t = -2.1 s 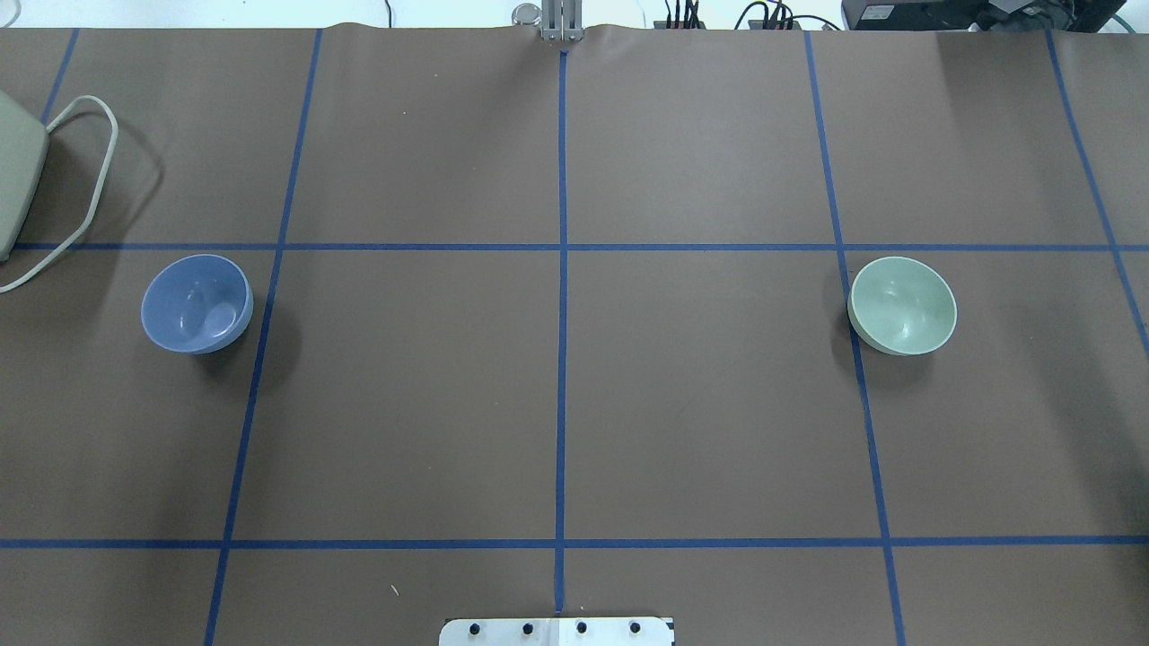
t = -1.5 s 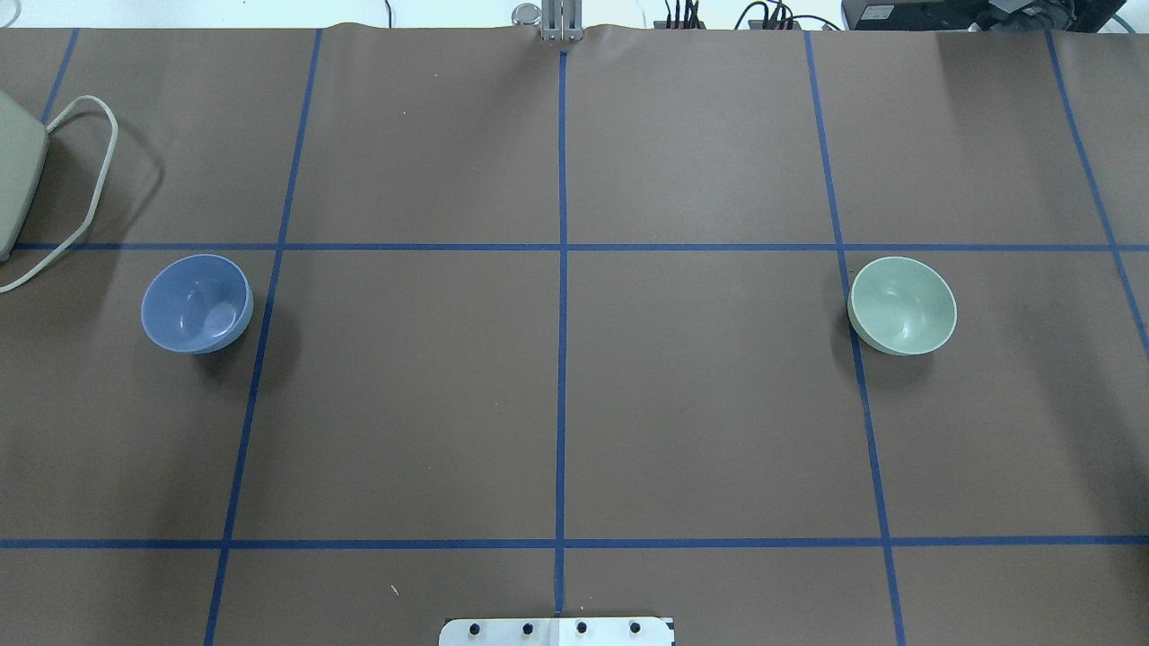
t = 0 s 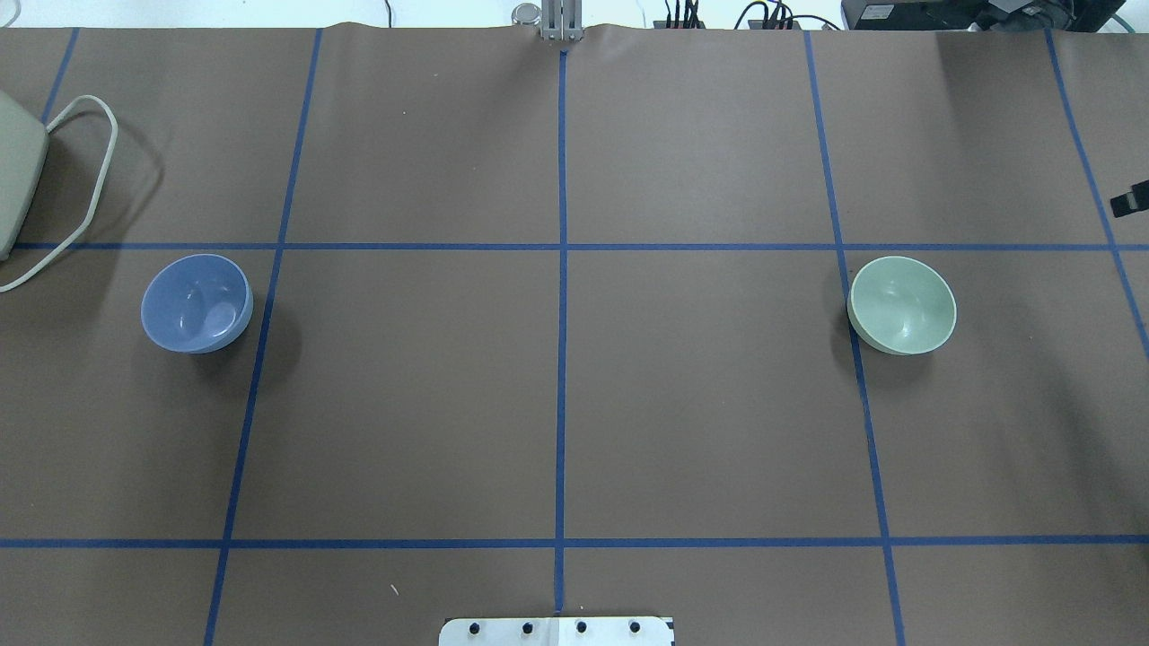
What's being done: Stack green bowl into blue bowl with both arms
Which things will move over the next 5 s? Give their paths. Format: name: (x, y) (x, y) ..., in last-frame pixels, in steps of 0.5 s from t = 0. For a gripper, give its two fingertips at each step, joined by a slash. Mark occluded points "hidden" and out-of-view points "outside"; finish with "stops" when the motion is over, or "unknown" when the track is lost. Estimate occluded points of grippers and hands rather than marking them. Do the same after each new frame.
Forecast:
blue bowl: (198, 303) (198, 303) (198, 303) (229, 294) (290, 275) (427, 277) (548, 330) (558, 338) stops
robot's left gripper: outside (57, 237)/(114, 256) (132, 286)/(186, 304) (185, 294)/(194, 297) (272, 262)/(274, 262) (422, 287)/(424, 287) (508, 326)/(511, 326) (518, 332)/(521, 332) (492, 315)/(536, 320) (362, 252)/(429, 272) (84, 160)/(145, 195)
robot's right gripper: (1100, 208)/outside (1002, 224)/(1072, 214) (997, 227)/(1067, 216) (997, 226)/(1067, 216) (996, 227)/(1067, 217) (997, 227)/(1067, 217) (997, 227)/(1067, 217) (996, 227)/(1066, 217) (996, 227)/(1066, 217) (999, 231)/(1069, 220) (1004, 239)/(1073, 227)

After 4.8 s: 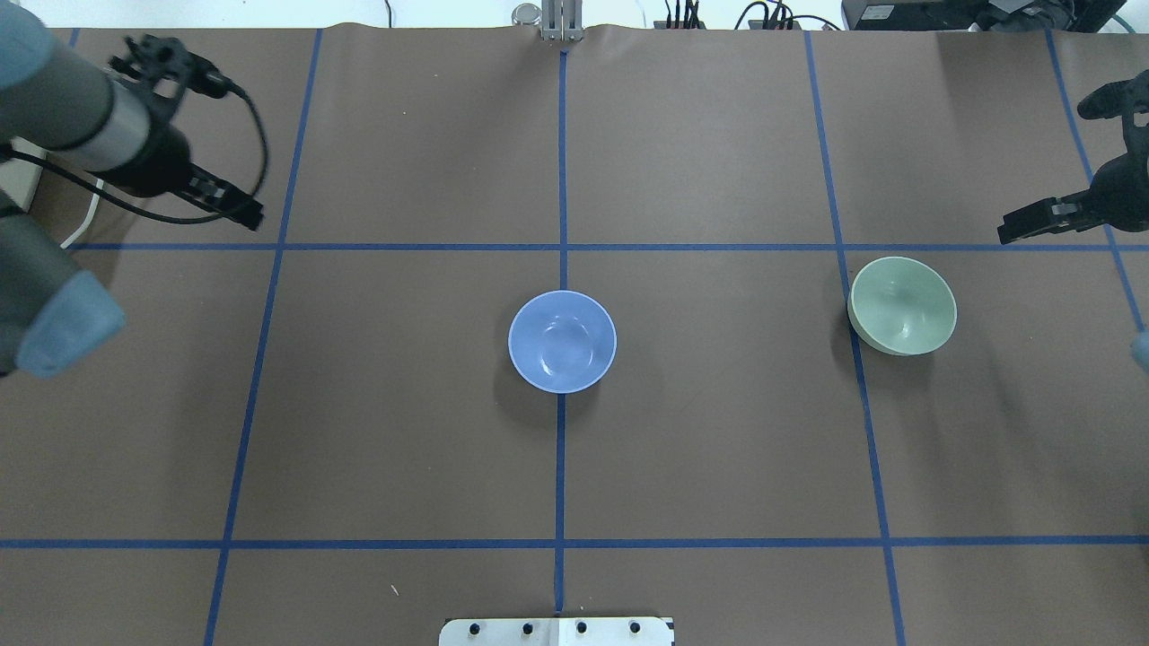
green bowl: (901, 305) (901, 305) (901, 305) (901, 305) (901, 305) (900, 309) (847, 273) (779, 223) (645, 243) (555, 286) (554, 316)
robot's left gripper: (193, 194)/(256, 224) outside outside outside outside outside outside stops
robot's right gripper: (1003, 235)/(1073, 224) (1002, 245)/(1071, 233) (981, 264)/(1048, 250) (938, 292)/(996, 274) (924, 302)/(964, 289) (937, 297)/(940, 296) (907, 263)/(909, 263) (799, 216)/(802, 216) (658, 252)/(661, 252) (596, 300)/(599, 301) (609, 320)/(612, 320)

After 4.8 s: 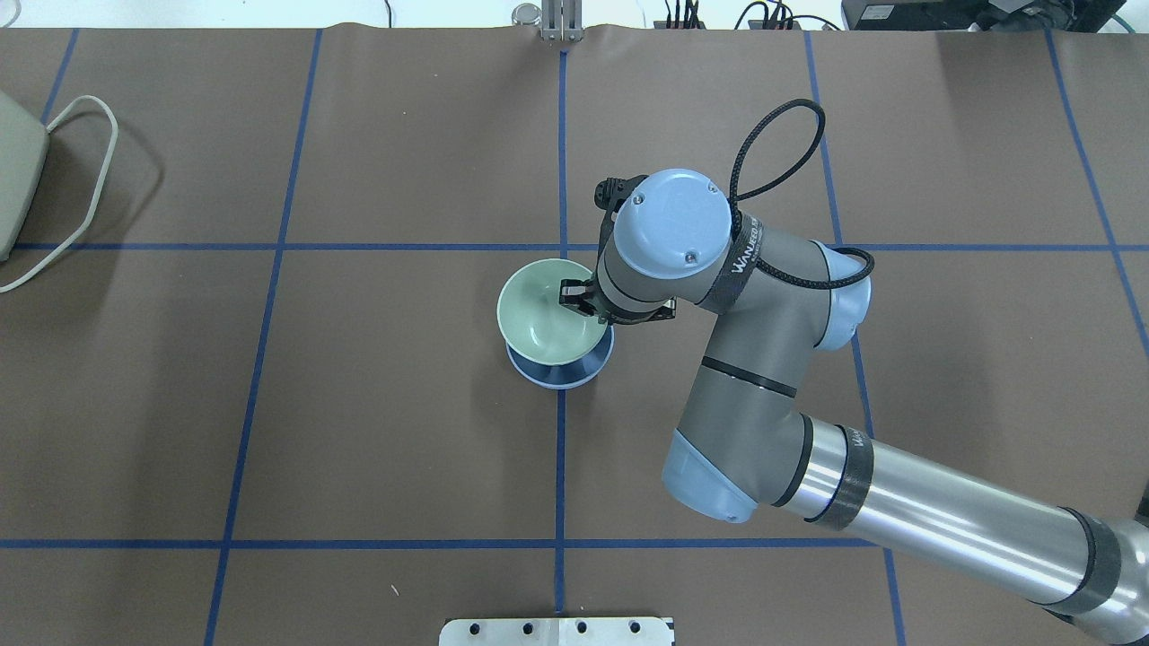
green bowl: (553, 312) (555, 323) (556, 333) stops
robot's right gripper: (602, 315)/(605, 316) (613, 327)/(616, 327) (607, 336)/(610, 337) (603, 340)/(606, 340) (604, 341)/(607, 341) (603, 342)/(611, 343) (607, 297)/(646, 302) (734, 178)/(804, 178) (980, 150)/(1049, 138) outside outside

